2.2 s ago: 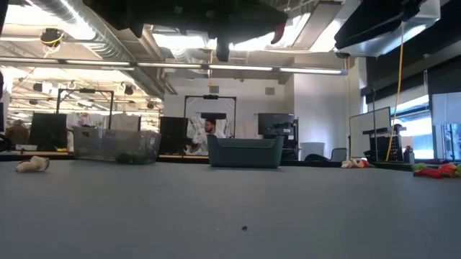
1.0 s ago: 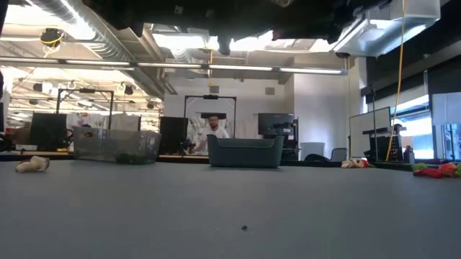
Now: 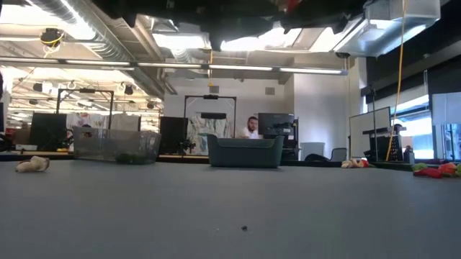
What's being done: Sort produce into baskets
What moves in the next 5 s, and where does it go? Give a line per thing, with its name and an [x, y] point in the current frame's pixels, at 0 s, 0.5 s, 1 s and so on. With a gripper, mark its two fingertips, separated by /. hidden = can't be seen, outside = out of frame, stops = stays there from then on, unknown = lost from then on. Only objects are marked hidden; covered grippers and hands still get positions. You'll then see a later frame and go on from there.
red chili pepper: [290, 4] [377, 24] hidden hidden hidden hidden hidden hidden hidden hidden hidden
red chili pepper: [429, 173] [429, 173] [429, 173] [429, 173] [429, 173] [429, 173] [429, 173] [424, 170] [399, 154] [399, 112] hidden
robot's left gripper: [271, 24]/[275, 10] [238, 21]/[238, 8] [222, 49]/[223, 38] [224, 48]/[225, 38] [220, 45]/[221, 34] stops
robot's right gripper: [283, 25]/[283, 26] [357, 32]/[355, 34] outside outside outside [432, 109]/[433, 108] [420, 157]/[426, 152] [427, 178]/[432, 175] [403, 166]/[403, 165] [397, 114]/[397, 115] outside

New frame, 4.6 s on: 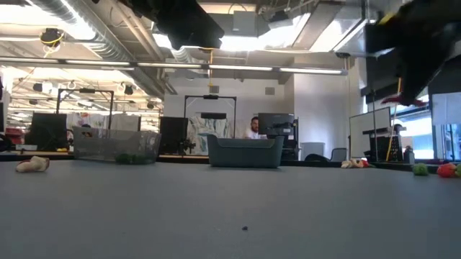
white mushroom: [33, 165] [33, 165] [33, 165] [33, 165] [33, 165] [33, 165] [33, 165] [37, 163] [45, 159] [125, 113] [199, 82]
robot's left gripper: [221, 44]/[222, 35] [221, 45]/[222, 36] [221, 45]/[222, 36] [221, 45]/[222, 36] [220, 46]/[220, 37] [147, 82]/[147, 72] [57, 127]/[55, 125] [36, 156]/[33, 157] [38, 167]/[35, 168] [123, 121]/[124, 119] [206, 77]/[208, 75]
robot's right gripper: [407, 102]/[406, 103] outside outside outside outside [405, 35]/[391, 37] [359, 55]/[356, 53] [353, 49]/[351, 49] [348, 44]/[347, 44] stops

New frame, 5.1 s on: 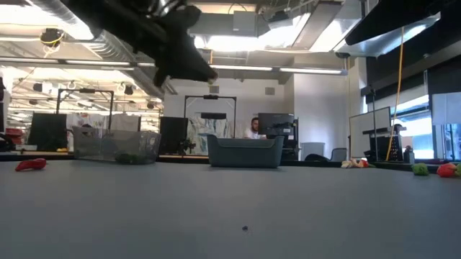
red chili pepper: [32, 165] [32, 165] [32, 165] [32, 165] [32, 165] [32, 165] [32, 165] [32, 165] [28, 165] [26, 165] [78, 124]
white mushroom: [212, 78] [225, 101] [231, 123] [225, 135] hidden hidden hidden hidden hidden hidden hidden
robot's left gripper: [213, 79]/[215, 77] [224, 102]/[227, 101] [232, 122]/[235, 122] [223, 133]/[228, 132] [217, 112]/[225, 110] [155, 89]/[162, 85] [98, 105]/[107, 104] [43, 134]/[54, 136] [19, 164]/[31, 167] [24, 171]/[30, 173] [40, 167]/[40, 167]
robot's right gripper: [347, 44]/[347, 45] [343, 40]/[344, 40] [341, 38]/[343, 37] [341, 38]/[343, 37] [341, 38]/[343, 37] [343, 40]/[344, 40] [344, 41]/[344, 41] [339, 37]/[341, 36] [336, 48]/[337, 47] [337, 51]/[338, 51] [344, 58]/[343, 57]

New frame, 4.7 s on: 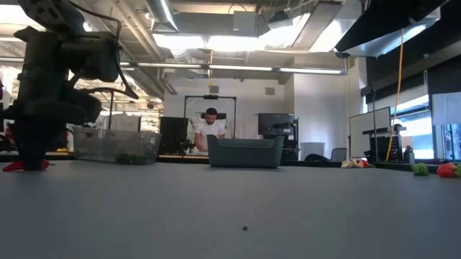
red chili pepper: [27, 165] [112, 97] [196, 29] hidden hidden hidden hidden hidden hidden hidden hidden
robot's left gripper: [28, 172]/[29, 172] [66, 153]/[66, 153] [201, 54]/[201, 51] outside outside outside outside [269, 26]/[271, 8] [268, 33]/[271, 16] [268, 34]/[270, 17] [265, 45]/[269, 33]
robot's right gripper: [337, 51]/[338, 51] [345, 58]/[343, 58] [344, 55]/[339, 54] [301, 45]/[301, 46] outside/[267, 3] [264, 2]/[264, 4] [278, 9]/[277, 10] outside outside outside outside/[460, 75]

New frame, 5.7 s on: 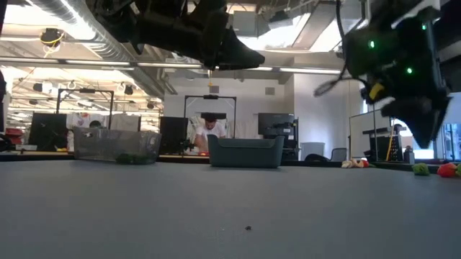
small round red pepper: [447, 170] [447, 170] [446, 171] [384, 144] [313, 84] [284, 33] [276, 35] [268, 37] [259, 52] [246, 85] [233, 117]
robot's left gripper: [259, 63]/[263, 60] [256, 69]/[261, 68] [256, 70]/[260, 68] [255, 73]/[260, 70] [259, 73]/[261, 66] [271, 54]/[271, 44] [272, 48]/[271, 42] [270, 48]/[269, 47] [248, 61]/[247, 60] [230, 86]/[230, 86] [232, 120]/[233, 121]
robot's right gripper: [426, 147]/[435, 139] [440, 169]/[451, 160] [451, 175]/[455, 172] [389, 150]/[390, 150] [304, 90]/[304, 92] [282, 37]/[281, 41] [272, 42]/[270, 45] [269, 43]/[268, 50] [283, 38]/[277, 57] [290, 92]/[291, 103] [292, 135]/[294, 139]

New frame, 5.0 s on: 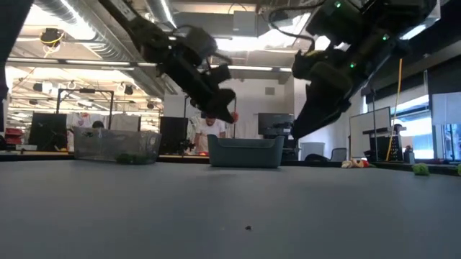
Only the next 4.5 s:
robot's left gripper: [232, 120]/[233, 121] [226, 130]/[229, 131] [216, 99]/[219, 100] [161, 50]/[158, 43] [58, 40]/[36, 20] outside outside outside outside outside

